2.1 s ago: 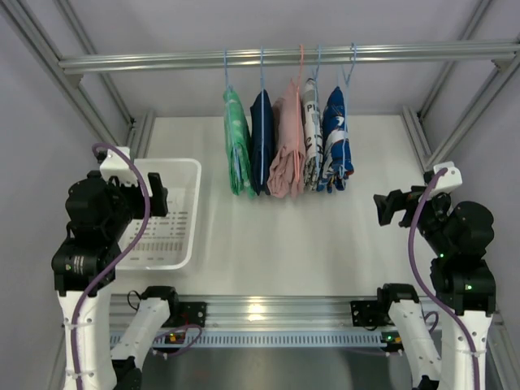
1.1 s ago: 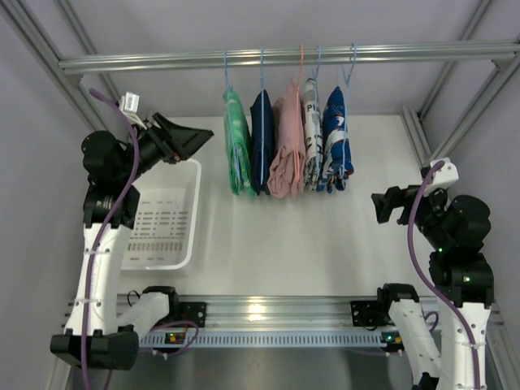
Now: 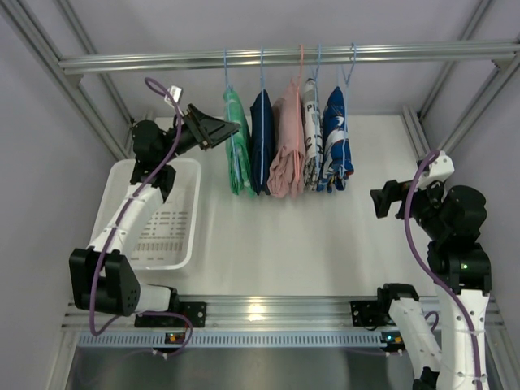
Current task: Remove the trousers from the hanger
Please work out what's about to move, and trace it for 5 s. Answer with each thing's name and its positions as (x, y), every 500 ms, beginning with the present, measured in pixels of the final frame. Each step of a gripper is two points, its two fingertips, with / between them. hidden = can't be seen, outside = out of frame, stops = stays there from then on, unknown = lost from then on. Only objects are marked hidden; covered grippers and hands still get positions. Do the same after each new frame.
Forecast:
green tie-dye trousers: (238, 142) (238, 142) (238, 141) (238, 137) (235, 132) (223, 135) (214, 144) (216, 152) (213, 152) (218, 153) (222, 158)
light blue wire hanger: (232, 120) (232, 120) (233, 119) (233, 117) (229, 112) (215, 125) (206, 143) (208, 147) (208, 149) (210, 152) (216, 151)
robot's left gripper: (237, 128)/(239, 124) (243, 129)/(244, 127) (245, 127)/(245, 127) (246, 125)/(246, 125) (240, 113)/(240, 113) (227, 138)/(227, 138) (222, 163)/(222, 163) (222, 162)/(222, 162) (222, 164)/(222, 165) (224, 169)/(224, 169) (223, 169)/(224, 169)
robot's right gripper: (373, 190)/(406, 182) (373, 188)/(407, 181) (373, 188)/(407, 181) (373, 189)/(406, 182) (372, 187)/(405, 179) (360, 186)/(387, 175) (338, 155)/(351, 143) (277, 146)/(288, 133) (222, 163)/(230, 148) (192, 155)/(198, 146) (190, 152)/(191, 152)

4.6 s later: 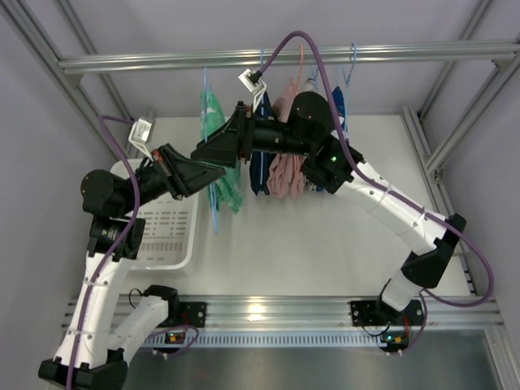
green tie-dye trousers: (219, 153) (222, 158) (230, 155) (238, 143) (238, 143) (237, 142) (232, 141) (229, 142) (226, 143) stops
light blue wire hanger: (210, 153) (217, 151) (226, 145) (234, 133) (233, 127) (225, 122) (214, 120) (214, 123) (214, 128) (215, 130) (220, 137)
robot's left gripper: (224, 169)/(224, 169) (223, 167)/(223, 169) (182, 149)/(206, 175) (183, 176)/(210, 197) (191, 190)/(214, 214) (203, 185)/(225, 209) (211, 181)/(232, 203) (203, 179)/(221, 192) (196, 163)/(218, 174) (194, 154)/(220, 164) (201, 144)/(204, 145)
robot's right gripper: (191, 155)/(196, 147) (191, 152)/(191, 152) (209, 140)/(209, 139) (217, 120)/(217, 120) (215, 115)/(216, 115) (205, 113)/(206, 113) (195, 113)/(196, 113) (194, 114)/(195, 114) (195, 120)/(196, 120) (195, 126)/(196, 126) (203, 131)/(203, 131)

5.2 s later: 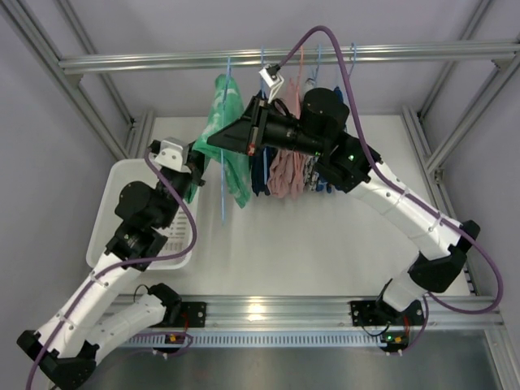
green tie-dye trousers: (222, 140) (218, 151) (200, 128) (175, 105) (124, 94) (95, 147) (104, 202) (133, 221) (154, 226) (160, 226) (160, 223)
light blue wire hanger: (224, 142) (231, 150) (229, 152) (227, 154) (228, 152) (232, 147) (235, 144) (236, 143) (238, 142) stops
robot's left gripper: (203, 139)/(206, 140) (202, 124)/(204, 124) (181, 94)/(184, 95) (158, 62)/(161, 63) (65, 18)/(69, 18) (58, 97)/(62, 97) (74, 168)/(77, 168) (106, 192)/(109, 192) (141, 188)/(143, 188) (124, 187)/(126, 187) (138, 187)/(139, 187)
robot's right gripper: (208, 140)/(208, 140) (220, 162)/(221, 162) (222, 167)/(222, 167) (224, 171)/(225, 171) (227, 172)/(227, 171) (232, 168)/(233, 168) (235, 166)/(236, 166) (236, 165)/(237, 165) (238, 163)/(239, 163) stops

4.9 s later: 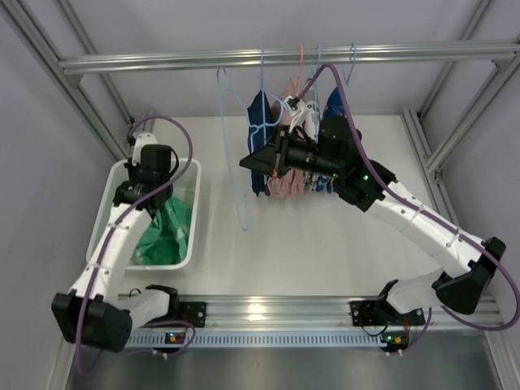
light blue wire hanger: (240, 141) (241, 141) (242, 142) (243, 142) (243, 142) (243, 142) (243, 142) (243, 142) (236, 145) (231, 147) (231, 149)
robot's left gripper: (135, 185)/(137, 185) (154, 188)/(167, 184) (147, 175)/(174, 169) (161, 176)/(176, 172) (166, 186)/(174, 183) (172, 197)/(184, 193) (167, 204)/(186, 199) (160, 164)/(183, 166) (169, 175)/(192, 185) (174, 165)/(194, 175) (211, 171)/(228, 186)
robot's right gripper: (241, 161)/(242, 161) (242, 161)/(242, 160) (243, 162)/(243, 162) (244, 162)/(244, 162) (244, 162)/(245, 162) (244, 162)/(245, 162) (244, 162)/(245, 162) (244, 162)/(245, 162) (233, 162)/(234, 162) (224, 160)/(225, 160) (222, 158)/(223, 158)

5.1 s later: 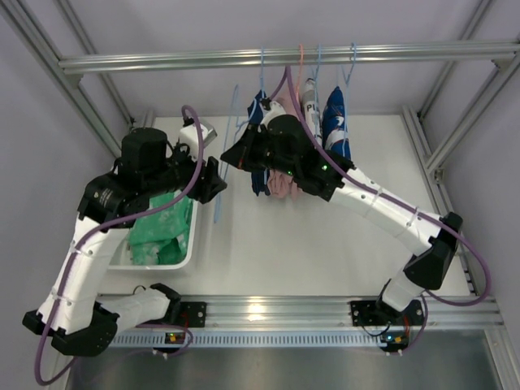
light blue wire hanger: (231, 149) (227, 149) (221, 155) (209, 155) (201, 149) (210, 128) (220, 114) (229, 105) (231, 112) (232, 116) (232, 117)
robot's left gripper: (211, 173)/(226, 185) (210, 169)/(225, 180) (213, 172)/(216, 174) (200, 173)/(200, 173) (189, 177)/(189, 177) (205, 144)/(205, 144) (219, 129)/(219, 129) (227, 120)/(227, 120) (221, 127)/(237, 126) (192, 126)/(225, 128) (153, 165)/(189, 170)
robot's right gripper: (222, 157)/(223, 157) (217, 154)/(218, 154) (209, 161)/(210, 161) (199, 160)/(218, 163) (205, 170)/(229, 166) (232, 167)/(254, 146) (264, 148)/(289, 128) (273, 148)/(298, 130) (279, 144)/(304, 129) (318, 133)/(346, 123) (361, 155)/(397, 145)

